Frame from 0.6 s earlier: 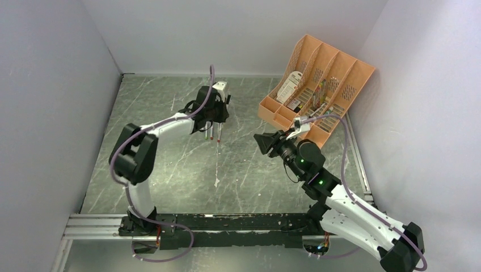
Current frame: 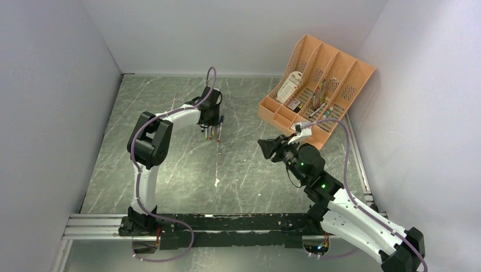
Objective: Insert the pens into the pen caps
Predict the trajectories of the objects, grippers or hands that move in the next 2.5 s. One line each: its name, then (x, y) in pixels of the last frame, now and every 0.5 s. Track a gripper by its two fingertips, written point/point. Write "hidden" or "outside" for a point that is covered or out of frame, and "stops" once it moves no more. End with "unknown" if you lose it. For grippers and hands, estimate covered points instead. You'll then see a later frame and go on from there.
white pen with blue end: (220, 128) (220, 128) (220, 128) (220, 128) (217, 128) (208, 127)
robot's left gripper: (216, 124)/(216, 124) (214, 124)/(219, 124) (231, 117)/(231, 117) (226, 125)/(226, 125) (220, 122)/(220, 122) (215, 121)/(217, 120)

